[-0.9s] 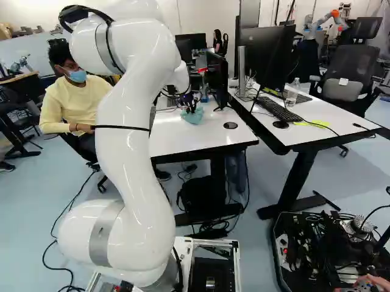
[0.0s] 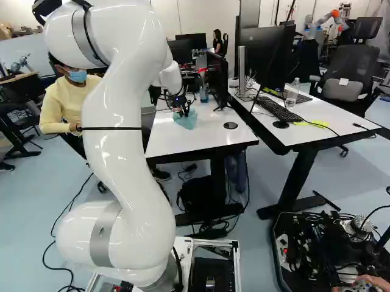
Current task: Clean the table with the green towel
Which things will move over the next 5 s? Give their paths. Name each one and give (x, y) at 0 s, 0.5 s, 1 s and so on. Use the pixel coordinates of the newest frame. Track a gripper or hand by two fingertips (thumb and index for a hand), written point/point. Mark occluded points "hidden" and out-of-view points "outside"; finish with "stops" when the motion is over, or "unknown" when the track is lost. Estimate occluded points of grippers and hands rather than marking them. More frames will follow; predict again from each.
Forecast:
green towel: (185, 119) (191, 120) (199, 121) (201, 119) (203, 118) (205, 116) (203, 115) (201, 113) (200, 113) (204, 116) (214, 117)
hand on the left: (339, 289)/(334, 289) (340, 289)/(335, 288) (339, 288)/(334, 288) (340, 288)/(335, 288) (341, 288)/(335, 287) (341, 288)/(336, 287) (342, 288)/(335, 285) (342, 288)/(334, 281) stops
hand on the right: (366, 278)/(356, 279) (366, 278)/(355, 280) (366, 277)/(356, 279) (366, 278)/(357, 279) (367, 279)/(357, 278) (367, 280)/(358, 277) (367, 280)/(357, 276) (365, 277)/(355, 273) (364, 276)/(354, 271) (367, 277)/(358, 272) (368, 277)/(359, 272)
robot's right gripper: (186, 119)/(188, 119) (193, 121)/(195, 121) (201, 121)/(203, 121) (207, 118)/(209, 118) (207, 115)/(209, 115) (206, 113)/(208, 113) (200, 111)/(203, 111) (200, 108)/(202, 108) (200, 109)/(203, 109) (204, 112)/(207, 112) (213, 114)/(216, 114)

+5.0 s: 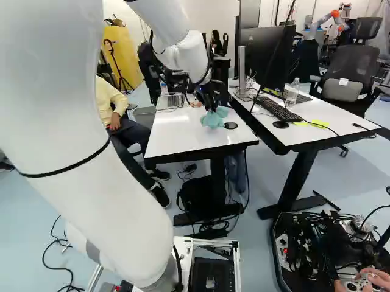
green towel: (214, 117) (220, 123) (226, 130) (232, 136) stops
hand on the left: (342, 288)/(336, 280) (343, 288)/(337, 280) (343, 288)/(337, 279) (344, 287)/(338, 279) (343, 283)/(336, 274) (347, 274)/(333, 271) (346, 274)/(332, 273) (343, 274)/(332, 273) (342, 274)/(332, 274) (340, 275)/(331, 274) (338, 276)/(329, 277)
hand on the right: (368, 277)/(359, 272) (370, 276)/(359, 272) (371, 275)/(359, 272) (373, 274)/(360, 272) (369, 271)/(353, 270) (367, 271)/(349, 269) (363, 274)/(349, 271) (364, 275)/(349, 270) (366, 276)/(350, 270) (365, 277)/(349, 271) (362, 278)/(347, 274)
robot's right gripper: (213, 114)/(216, 114) (223, 114)/(226, 114) (233, 114)/(235, 114) (227, 112)/(241, 115) (221, 109)/(247, 114) (221, 109)/(247, 115) (219, 110)/(244, 115) (214, 112)/(239, 117) (206, 115)/(230, 119) (194, 120)/(219, 123) (184, 125)/(209, 127)

